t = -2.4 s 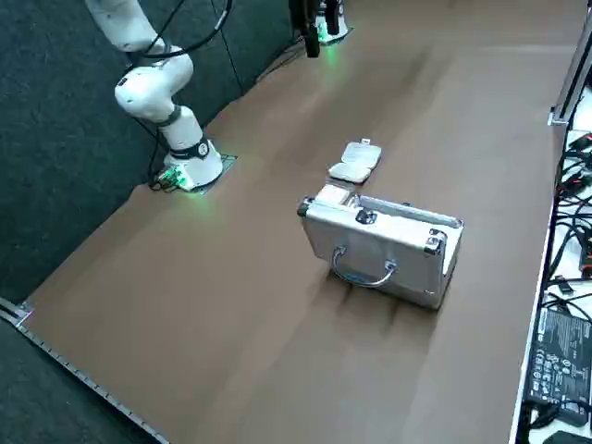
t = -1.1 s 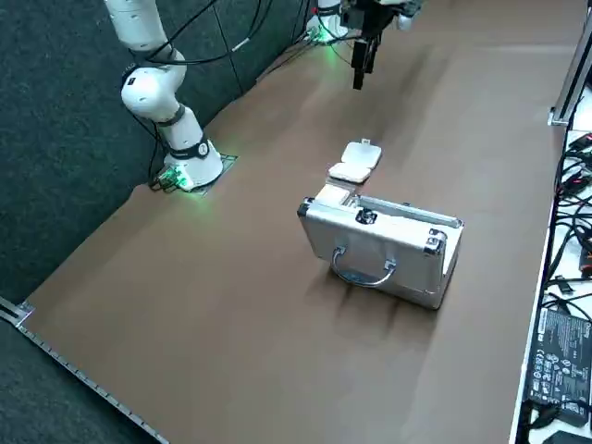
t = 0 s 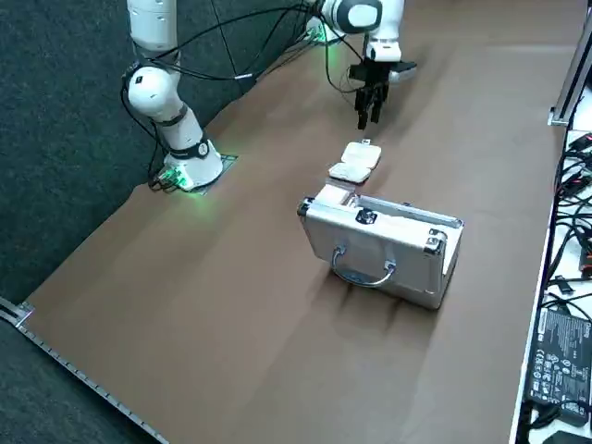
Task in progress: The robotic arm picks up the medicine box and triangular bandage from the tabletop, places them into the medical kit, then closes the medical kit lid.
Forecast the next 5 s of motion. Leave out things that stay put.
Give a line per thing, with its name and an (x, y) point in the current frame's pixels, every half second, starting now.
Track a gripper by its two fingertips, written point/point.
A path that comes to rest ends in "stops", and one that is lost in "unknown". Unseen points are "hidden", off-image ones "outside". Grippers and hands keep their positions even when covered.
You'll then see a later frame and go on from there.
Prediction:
white hinged medicine box: (356, 161) (354, 161) (352, 162) (354, 160) (361, 156) (361, 158) (361, 160) (363, 167) (365, 183) (363, 198) (360, 213)
gripper: (362, 125)/(375, 118) (361, 143)/(370, 140) (364, 145)/(368, 143) (367, 143)/(367, 143) (369, 123)/(370, 123) (369, 114)/(369, 114) (371, 118)/(371, 119) (375, 132)/(375, 132) (375, 151)/(375, 152) (370, 167)/(370, 168) (367, 183)/(367, 183)

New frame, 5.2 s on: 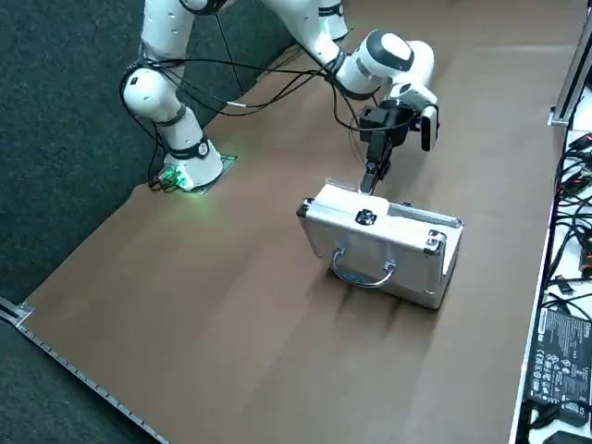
gripper: (367, 191)/(367, 191) (370, 197)/(371, 198) (368, 208)/(368, 209) (367, 206)/(370, 212) (367, 205)/(371, 212) (367, 203)/(373, 208) (366, 208)/(374, 210) (371, 203)/(380, 204) (372, 191)/(383, 191) (371, 175)/(380, 173) (368, 150)/(375, 146)

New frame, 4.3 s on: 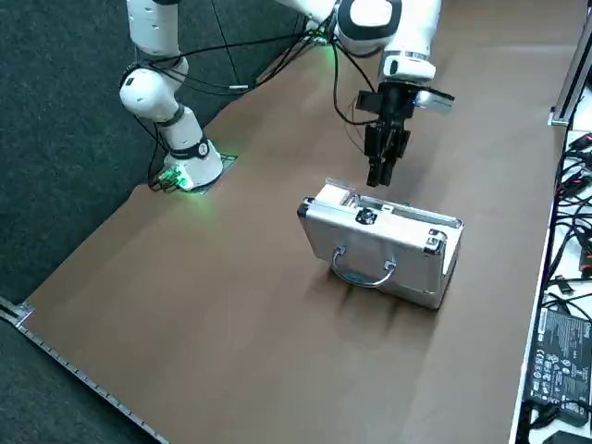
white bandage in clear packet: (333, 195) (333, 195) (333, 195) (333, 195) (333, 195) (333, 195) (333, 195) (354, 174) (374, 162) (394, 168) (404, 182)
gripper: (374, 186)/(384, 186) (371, 153)/(379, 149) (360, 156)/(366, 153) (355, 174)/(360, 172) (351, 183)/(355, 182) (349, 187)/(353, 187) (352, 187)/(352, 187) (366, 156)/(366, 156) (377, 141)/(377, 141) (399, 135)/(399, 135) (430, 166)/(431, 166)

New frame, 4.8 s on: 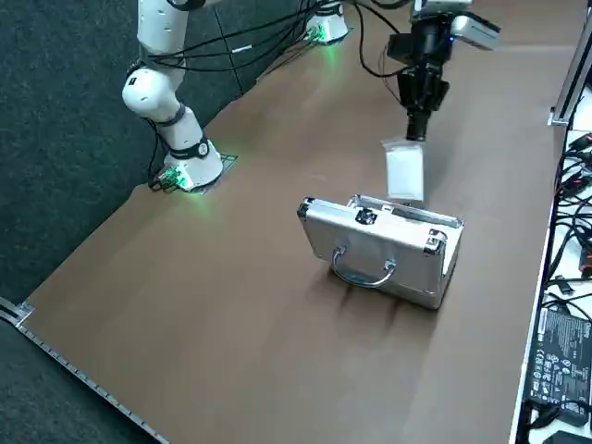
white bandage in clear packet: (404, 171) (404, 193) (404, 214) (403, 228) hidden hidden hidden hidden hidden hidden hidden
gripper: (416, 139)/(416, 139) (428, 181)/(429, 181) (420, 199)/(420, 199) (411, 210)/(412, 210) (402, 224)/(402, 224) (402, 223)/(402, 223) (400, 226)/(401, 226) (403, 227)/(403, 227) (409, 229)/(410, 229) (418, 220)/(425, 218) (422, 204)/(433, 200)

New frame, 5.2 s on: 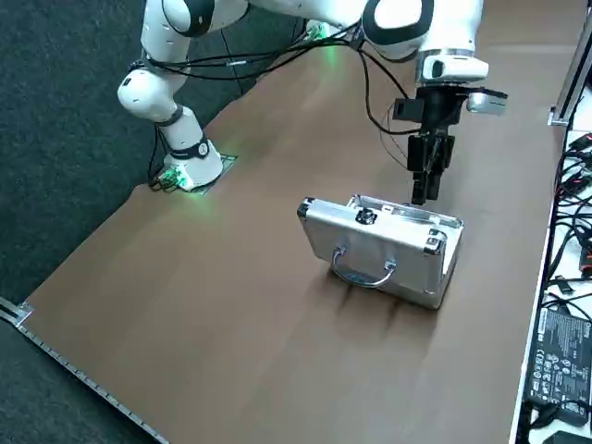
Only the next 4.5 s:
silver medical kit with hinged lid: (382, 250) (382, 250) (382, 250) (382, 250) (385, 249) (389, 247) (393, 245) stops
gripper: (418, 199)/(429, 196) (399, 188)/(409, 183) (375, 188)/(379, 185) (345, 220)/(345, 220) (347, 229)/(348, 228) (369, 211)/(370, 210) (385, 186)/(385, 186) (379, 150)/(384, 138) (374, 109)/(385, 86) (357, 80)/(371, 56)

